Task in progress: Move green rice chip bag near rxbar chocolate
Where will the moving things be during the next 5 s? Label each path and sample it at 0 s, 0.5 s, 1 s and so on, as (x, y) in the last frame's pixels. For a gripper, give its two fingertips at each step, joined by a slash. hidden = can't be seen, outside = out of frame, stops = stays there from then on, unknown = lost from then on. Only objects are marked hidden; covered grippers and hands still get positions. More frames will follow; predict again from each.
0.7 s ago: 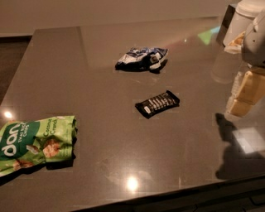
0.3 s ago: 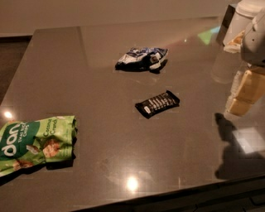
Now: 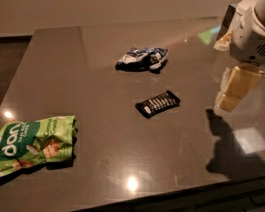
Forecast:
green rice chip bag: (31, 144) (31, 144) (31, 144) (31, 144) (31, 144) (31, 144) (31, 144) (31, 144) (31, 144) (31, 144) (37, 138)
robot gripper: (219, 112)/(215, 46) (191, 111)/(188, 50) (164, 115)/(163, 56) (140, 121)/(140, 63) (116, 128)/(120, 70) (91, 138)/(98, 79) (78, 143)/(86, 84) (69, 147)/(78, 89) (57, 154)/(66, 99) (47, 157)/(55, 110) (52, 147)/(58, 113)

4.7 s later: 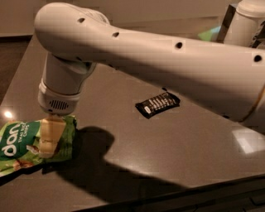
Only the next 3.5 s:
green rice chip bag: (31, 144) (40, 135) (49, 126) (60, 116) (73, 107) (85, 101) (93, 98) (102, 95)
robot gripper: (46, 156)/(53, 115) (55, 142)/(60, 113) (64, 128)/(68, 111) (75, 115)/(77, 106) (86, 106)/(89, 97) (95, 100)/(98, 91) (103, 96)/(106, 88) (111, 93)/(113, 85)

